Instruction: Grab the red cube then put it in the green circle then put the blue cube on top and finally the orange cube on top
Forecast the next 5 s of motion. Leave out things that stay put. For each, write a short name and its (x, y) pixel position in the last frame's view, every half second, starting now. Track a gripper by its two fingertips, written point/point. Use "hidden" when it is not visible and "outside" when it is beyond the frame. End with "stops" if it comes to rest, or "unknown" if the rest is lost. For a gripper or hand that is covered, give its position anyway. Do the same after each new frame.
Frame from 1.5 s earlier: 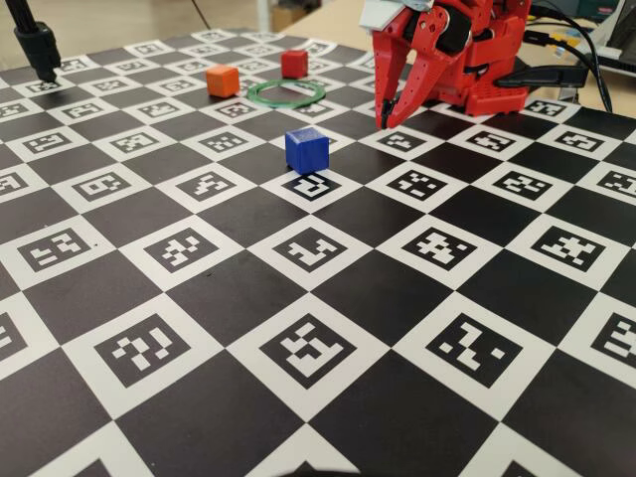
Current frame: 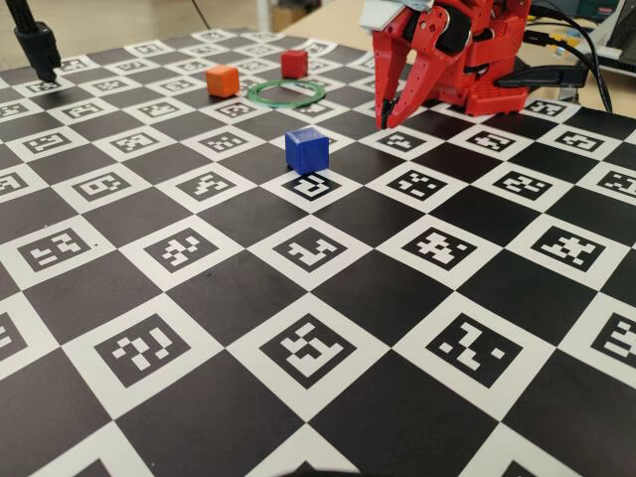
red robot gripper: (382, 128)/(391, 127) (382, 128)/(391, 127) (382, 128)/(391, 127) (382, 128)/(391, 127) (379, 114)/(387, 113) (364, 42)/(369, 40) outside outside outside outside outside

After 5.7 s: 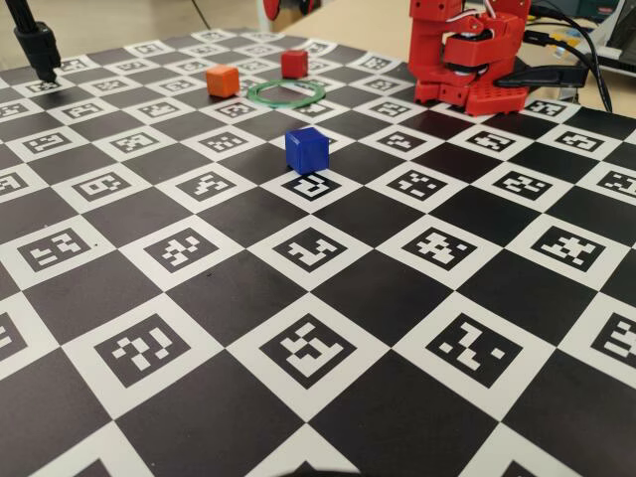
red cube: (294, 65) (294, 65) (294, 65) (294, 65) (295, 64) (300, 64) (303, 59) (300, 34) (293, 28) (286, 46) (286, 69)
red robot gripper: (272, 20)/(305, 14) (272, 37)/(305, 30) (272, 55)/(304, 47) (273, 69)/(304, 60) (280, 70)/(305, 60) (289, 74)/(308, 61) (295, 71)/(311, 58) (291, 46)/(308, 34) (282, 34)/(302, 24) (272, 53)/(296, 43) (273, 77)/(297, 65)

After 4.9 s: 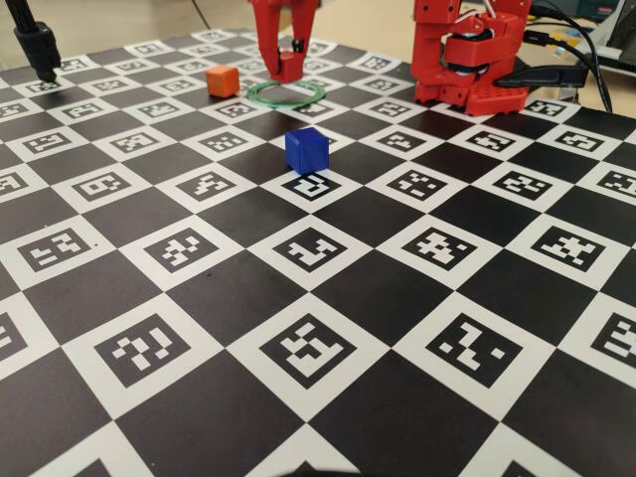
red cube: (288, 68) (288, 74) (296, 81) (291, 81) stops
red robot gripper: (275, 75)/(298, 64) (276, 83)/(299, 71) (283, 89)/(306, 78) (278, 89)/(302, 79) (273, 88)/(302, 78) (257, 72)/(306, 63) (243, 21)/(302, 18) (243, 15)/(314, 18) (243, 9)/(326, 19) (252, 60)/(338, 63) (258, 118)/(344, 112)

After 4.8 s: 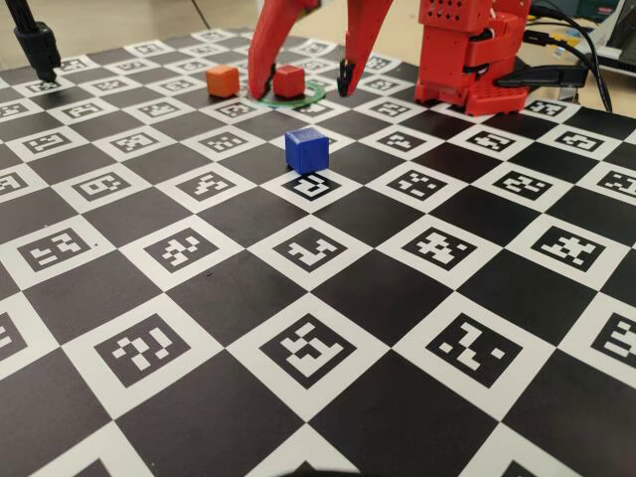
blue cube: (307, 151) (307, 151) (307, 151) (307, 151) (309, 150) (312, 149) (308, 111) (289, 42) hidden hidden hidden
red robot gripper: (258, 99)/(346, 96) (258, 147)/(341, 135) (256, 166)/(336, 152) (255, 165)/(331, 151) (277, 164)/(330, 151) (287, 162)/(331, 150) (283, 126)/(327, 112) (264, 57)/(307, 42) outside outside outside

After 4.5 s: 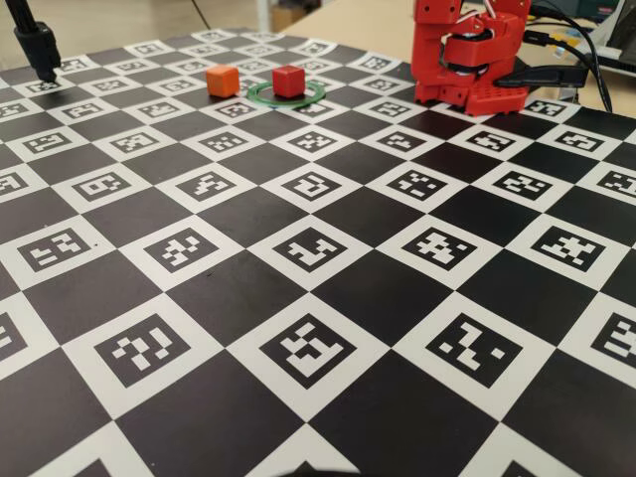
red robot gripper: outside outside outside (273, 55)/(301, 42) (274, 59)/(302, 46) (275, 63)/(303, 51) (274, 65)/(303, 54) (263, 59)/(303, 50) (254, 55)/(303, 48) outside outside

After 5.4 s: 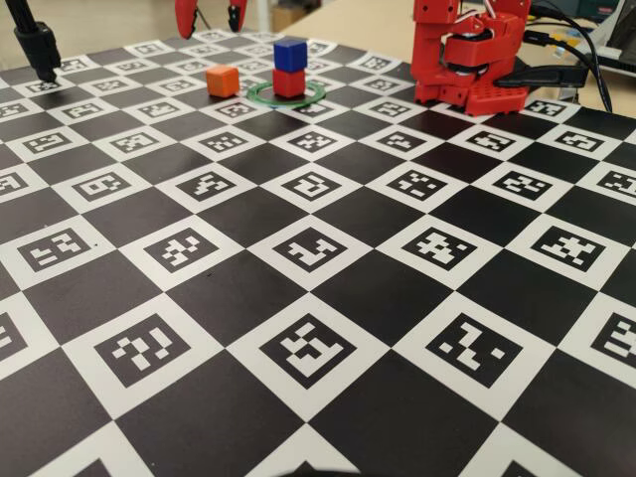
orange cube: (223, 81) (223, 81) (223, 81) (223, 81) (223, 81) (224, 81) (225, 81) (228, 76) (231, 41) hidden hidden
red robot gripper: (186, 39)/(236, 32) (185, 63)/(233, 55) (194, 88)/(240, 77) (190, 98)/(237, 83) (195, 100)/(237, 83) (206, 98)/(237, 83) (211, 97)/(237, 82) (214, 93)/(239, 78) (215, 58)/(243, 45) outside outside

